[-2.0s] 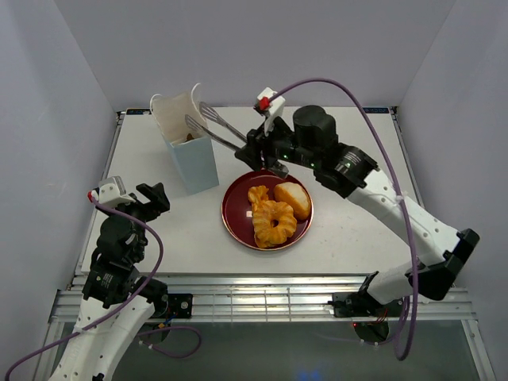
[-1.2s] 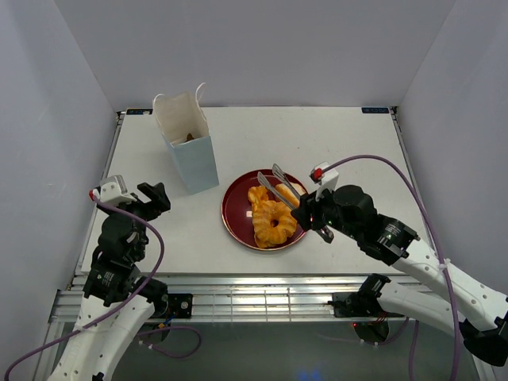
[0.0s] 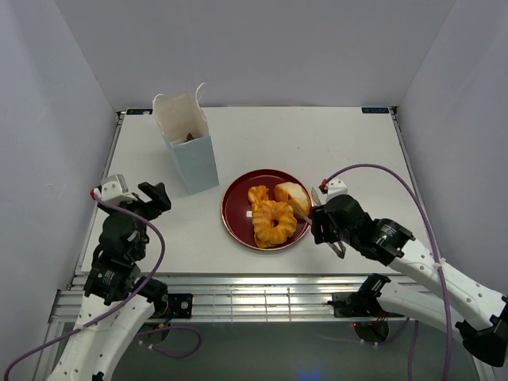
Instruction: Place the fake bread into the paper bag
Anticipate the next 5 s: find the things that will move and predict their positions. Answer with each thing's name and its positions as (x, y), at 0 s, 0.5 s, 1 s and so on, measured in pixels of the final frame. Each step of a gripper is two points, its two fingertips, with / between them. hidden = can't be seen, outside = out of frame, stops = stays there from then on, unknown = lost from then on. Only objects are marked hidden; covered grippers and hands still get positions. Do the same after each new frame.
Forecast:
slice of fake bread: (293, 199) (292, 199) (291, 199) (291, 199) (290, 199) (291, 199) (291, 200) (292, 199) (292, 192) (282, 178) (257, 176)
metal tongs: (320, 222) (312, 213) (306, 210) (304, 206) (303, 205) (303, 206) (304, 206) (304, 201) (305, 194) (299, 180) (283, 176)
robot's right gripper: (312, 229)/(329, 224) (305, 216)/(324, 209) (301, 214)/(319, 208) (300, 213)/(318, 205) (299, 211)/(315, 204) (300, 211)/(317, 204) (302, 211)/(313, 206) (302, 205)/(312, 201) (304, 200)/(313, 196) (299, 184)/(309, 181) (284, 184)/(292, 179)

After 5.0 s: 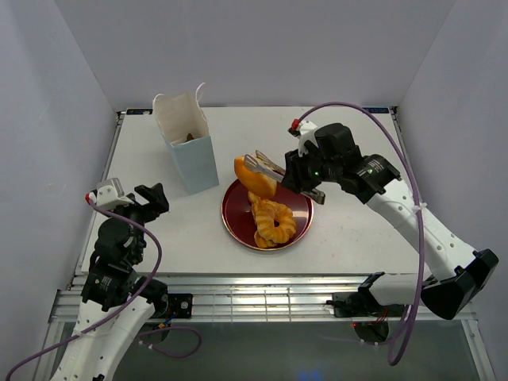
slice of fake bread: (256, 176) (223, 153) (193, 137) (174, 119) (165, 109) (169, 106) (172, 104) (174, 113) (177, 127) hidden hidden
metal tongs: (282, 176) (261, 154) (235, 138) (216, 121) (205, 112) (205, 108) (206, 106) (206, 106) (206, 105) (217, 105) (245, 109)
robot's right gripper: (282, 183)/(291, 178) (261, 163)/(269, 157) (240, 147)/(246, 142) (218, 131)/(224, 127) (208, 121)/(214, 117) (208, 116)/(213, 113) (209, 115)/(217, 110) (208, 115)/(218, 110) (208, 114)/(219, 108) (212, 110)/(222, 104) (244, 118)/(256, 108)

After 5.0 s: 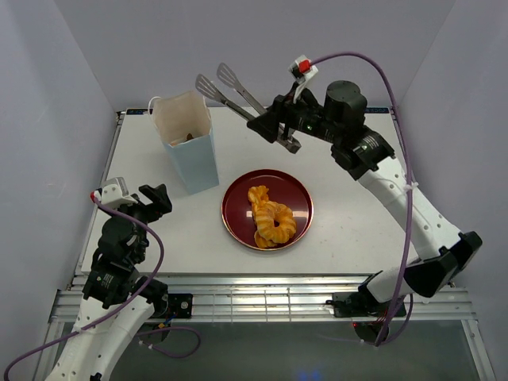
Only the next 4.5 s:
metal tongs: (247, 110) (303, 171) (327, 193) (334, 199) (334, 201) (333, 206) stops
robot's left gripper: (136, 193)/(162, 184) (136, 193)/(163, 184) (137, 193)/(164, 184) (138, 193)/(164, 184) (138, 193)/(164, 184) (138, 193)/(165, 184) (139, 193)/(165, 184) (143, 191)/(170, 184) (147, 191)/(174, 184) (149, 191)/(176, 185)
robot's right gripper: (248, 121)/(260, 112) (298, 178)/(314, 172) (325, 196)/(343, 196) (327, 202)/(344, 204) (327, 204)/(344, 207) (325, 208)/(344, 211) (322, 198)/(345, 200) (319, 179)/(343, 177) (321, 175)/(347, 174) (319, 179)/(346, 179)

